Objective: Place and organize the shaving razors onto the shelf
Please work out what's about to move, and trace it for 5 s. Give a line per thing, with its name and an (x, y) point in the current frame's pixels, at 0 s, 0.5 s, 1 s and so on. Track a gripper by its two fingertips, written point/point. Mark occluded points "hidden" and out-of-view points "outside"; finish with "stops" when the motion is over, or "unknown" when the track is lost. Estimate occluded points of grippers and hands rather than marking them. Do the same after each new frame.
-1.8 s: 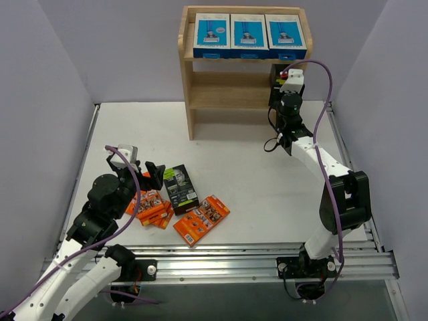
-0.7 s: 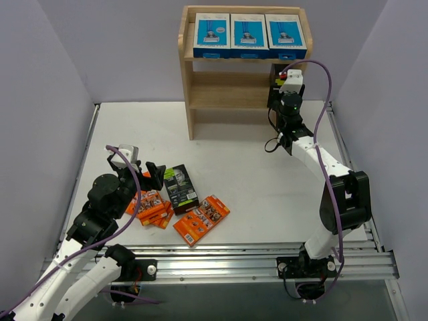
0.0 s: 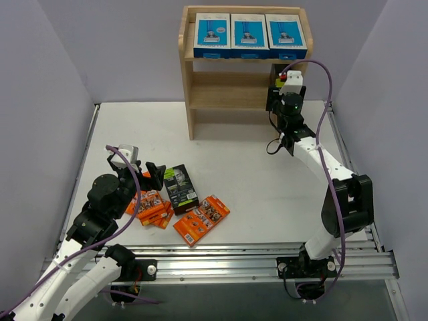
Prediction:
black and green razor box: (280, 86) (272, 86) (268, 90) (268, 90) (268, 90) (268, 90) (268, 90) (270, 88) (272, 87) stops
robot's left gripper: (141, 161)/(164, 165) (141, 161)/(165, 166) (143, 162)/(166, 166) (155, 160)/(178, 164) (208, 132)/(208, 132) (243, 108)/(243, 108) (256, 94)/(256, 94) (260, 86)/(260, 86) (260, 84)/(260, 84) (257, 87)/(258, 85) (259, 85)/(260, 83)
robot's right gripper: (275, 95)/(293, 96) (284, 100)/(304, 101) (292, 97)/(312, 99) (292, 104)/(311, 107) (299, 137)/(307, 139) (294, 155)/(299, 156) (289, 164)/(293, 165) (285, 168)/(289, 169) (283, 171)/(286, 172) stops

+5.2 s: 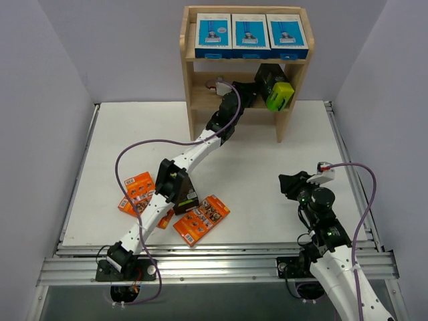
robot's left gripper: (260, 86)/(262, 83) (262, 89)/(264, 83) (251, 94)/(256, 85) (242, 109)/(248, 101) (215, 122)/(225, 118) (172, 149)/(189, 151) (171, 155)/(188, 158) (173, 158)/(190, 162) stops
robot's right gripper: (280, 176)/(285, 177) (279, 176)/(286, 177) (276, 164)/(287, 167) (276, 135)/(292, 138) (276, 102)/(295, 103) (273, 92)/(296, 91) (265, 96)/(287, 93) (260, 95)/(282, 93) (266, 92)/(287, 90) (269, 90)/(291, 89) (271, 91)/(285, 90)

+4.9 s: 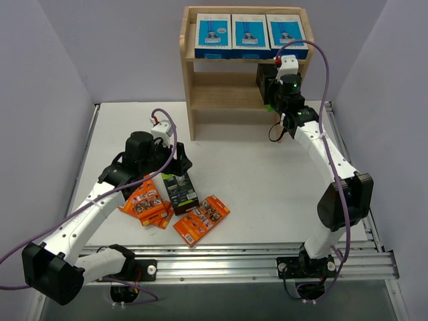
black and green razor box: (271, 87) (272, 87) (277, 87) (281, 87) stops
robot's right gripper: (270, 91)/(285, 90) (272, 91)/(286, 90) (275, 92)/(289, 91) (278, 91)/(293, 91) (279, 90)/(294, 89) (279, 89)/(294, 88) (279, 88)/(294, 88) (279, 88)/(294, 88) (279, 88)/(294, 88) (279, 88)/(295, 88) (282, 88)/(300, 89)

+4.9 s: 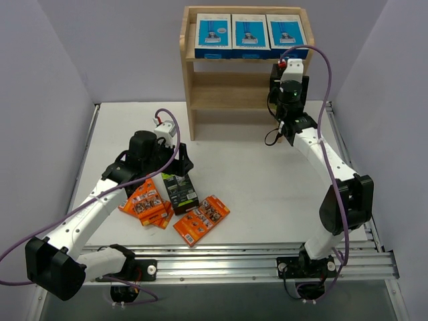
robot's right gripper: (280, 88)/(298, 89) (282, 90)/(300, 91) (283, 90)/(303, 91) (287, 87)/(308, 89) (286, 96)/(299, 97) (243, 114)/(255, 111) (240, 105)/(254, 99) (238, 102)/(252, 89) (240, 95)/(251, 80) (247, 87)/(256, 73) (254, 84)/(263, 70)

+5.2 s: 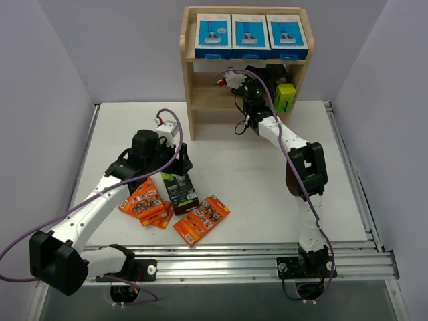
robot's left gripper: (174, 160)/(192, 165) (174, 160)/(192, 165) (173, 160)/(191, 165) (172, 160)/(190, 164) (171, 159)/(189, 163) (171, 159)/(188, 163) (170, 159)/(188, 163) (170, 159)/(187, 162) (165, 155)/(184, 158) (147, 149)/(169, 151) (139, 148)/(163, 149)
robot's right gripper: (257, 82)/(266, 69) (263, 78)/(273, 66) (263, 78)/(272, 65) (267, 78)/(274, 64) (268, 79)/(275, 64) (268, 80)/(275, 63) (265, 81)/(271, 63) (251, 83)/(257, 65) (228, 100)/(238, 82) (213, 144)/(231, 131) (193, 169)/(215, 167)

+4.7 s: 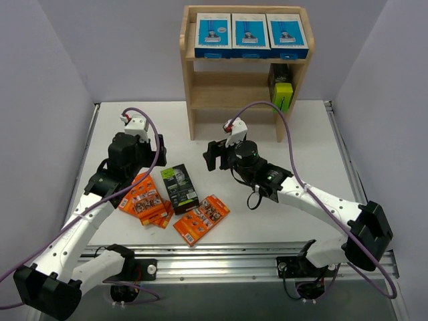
black and green razor box: (180, 189) (180, 189) (180, 189) (180, 190) (177, 191) (180, 190) (194, 182) (210, 197) (218, 212) (225, 224) (226, 228)
robot's left gripper: (141, 148)/(165, 150) (138, 148)/(163, 149) (139, 149)/(163, 150) (138, 149)/(162, 150) (137, 150)/(162, 150) (136, 150)/(161, 150) (138, 148)/(162, 149) (171, 150)/(188, 165) (206, 178)/(209, 199) (217, 202)/(218, 222) (222, 215)/(221, 228)
robot's right gripper: (204, 155)/(223, 147) (191, 176)/(212, 177) (186, 189)/(204, 193) (177, 190)/(193, 195) (179, 190)/(188, 194) (181, 184)/(189, 187) (191, 171)/(199, 173) (212, 184)/(219, 181) (222, 209)/(225, 202) (226, 217)/(228, 208) (229, 221)/(230, 211)

